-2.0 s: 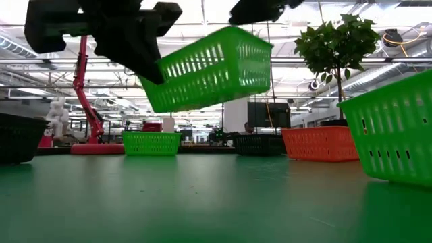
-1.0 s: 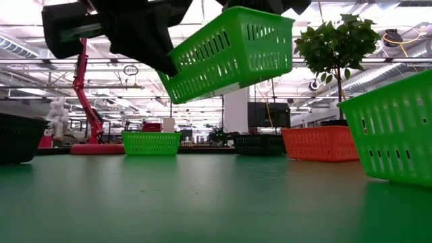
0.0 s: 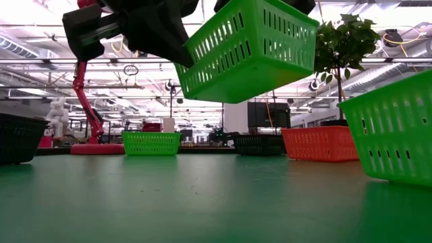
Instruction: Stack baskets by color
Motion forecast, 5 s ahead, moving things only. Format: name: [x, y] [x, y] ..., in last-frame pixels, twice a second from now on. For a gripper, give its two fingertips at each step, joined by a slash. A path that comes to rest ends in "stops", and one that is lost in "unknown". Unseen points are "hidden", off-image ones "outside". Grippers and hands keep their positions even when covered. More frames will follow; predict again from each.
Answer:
green plastic basket: [248, 51] [256, 54] [264, 57] [273, 53] [284, 48] [324, 25] [380, 5] [400, 15] [397, 40] [392, 53] [390, 53]
robot's left gripper: [197, 59]/[195, 60] [207, 51]/[204, 53] [207, 50]/[204, 53] [219, 34]/[205, 45] outside outside [201, 4]/[199, 3] [201, 3]/[200, 1] [203, 3]/outside [203, 4]/[201, 0] [205, 5]/[202, 0]
robot's right gripper: [220, 73]/[216, 75] [226, 78]/[223, 79] [230, 76]/[230, 76] [245, 66]/[244, 66] [265, 40]/[264, 40] [301, 11]/[300, 12] outside outside outside [428, 40]/[426, 43] [414, 38]/[412, 40]

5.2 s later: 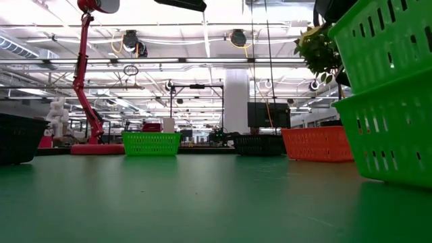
green plastic basket: [391, 53] [389, 68] [391, 99] [391, 117] stops
orange plastic basket: [322, 144] [322, 144] [322, 144] [322, 144] [322, 144] [320, 138] [314, 125] [299, 99] [270, 87] [251, 72] [244, 61]
robot's left gripper: [205, 5]/[202, 0] [205, 6]/[202, 0] [205, 5]/outside [205, 5]/outside [205, 5]/outside [205, 5]/outside [206, 4]/outside outside [214, 0]/outside [207, 23]/[198, 23] [203, 31]/[193, 31]
robot's right gripper: [415, 40]/[413, 42] [406, 53]/[402, 58] [414, 48]/[397, 68] [357, 78]/[349, 82] [344, 113]/[336, 112] [346, 126]/[338, 125] [335, 126]/[335, 126] [310, 68]/[309, 69] [280, 67]/[278, 68] [273, 49]/[271, 50] [264, 35]/[263, 35]

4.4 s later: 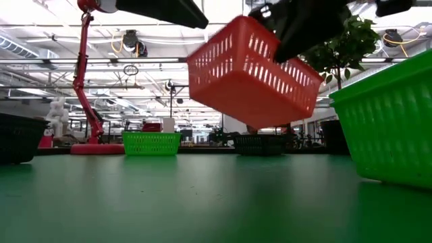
orange plastic basket: [252, 74] [245, 63] [238, 53] [231, 42] [121, 10] hidden hidden hidden hidden hidden hidden
robot's left gripper: [207, 23]/[199, 23] [203, 30]/[193, 31] [203, 41]/[195, 42] [189, 34]/[188, 34] outside outside outside outside outside outside outside
robot's right gripper: [271, 54]/[270, 55] [266, 37]/[265, 37] [262, 32]/[260, 32] outside outside outside outside outside outside outside outside

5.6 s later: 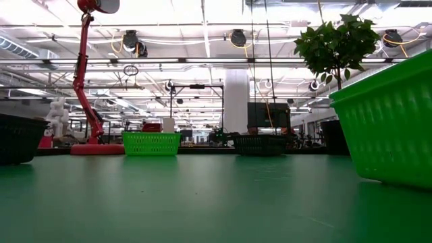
robot's left gripper: outside outside outside outside outside outside outside [102, 6]/[99, 4] [117, 18]/[116, 17] stops
robot's right gripper: outside outside outside outside outside [162, 1]/[170, 10] [206, 72]/[209, 71] [247, 87]/[249, 86] [249, 126]/[252, 124] [251, 130]/[253, 128] [248, 127]/[249, 126]

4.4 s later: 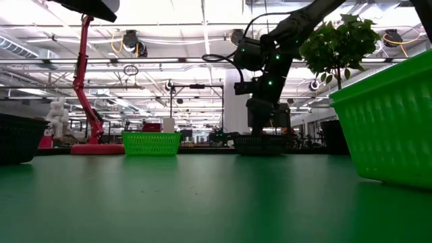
black plastic basket: [260, 145] [254, 145] [251, 144] [245, 142] [222, 94] [216, 69] [213, 62] [212, 64] [210, 69] [208, 66] [158, 51]
robot's left gripper: [117, 19]/[116, 18] [116, 19]/[115, 18] [116, 19]/[115, 18] [124, 7]/[122, 6] outside outside [200, 24]/[200, 20] [196, 37]/[195, 35] [207, 53]/[206, 54] [201, 56]/[201, 56] [173, 27]/[173, 27]
robot's right gripper: [251, 130]/[253, 128] [250, 127]/[250, 127] [248, 132]/[251, 130] [245, 132]/[246, 132] [228, 83]/[228, 83] [219, 38]/[219, 39] [220, 47]/[221, 47] [218, 45]/[218, 46] [216, 42]/[216, 43] [216, 42]/[216, 43] outside

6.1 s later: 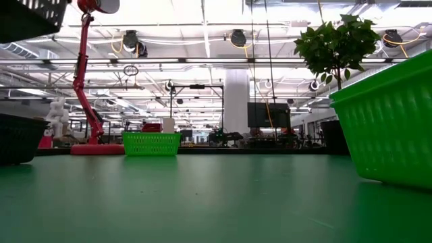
black plastic basket: [22, 12] [26, 32] [21, 61] [16, 85] [16, 102] [17, 115] [18, 129] [19, 134] stops
robot's left gripper: outside outside outside outside outside outside outside [36, 21]/[19, 15] [85, 21]/[82, 19] [90, 27]/[90, 25] [92, 28]/[91, 26]
robot's right gripper: outside outside outside outside outside outside outside outside [169, 42]/[172, 47] [149, 74]/[152, 77] [156, 97]/[159, 100]

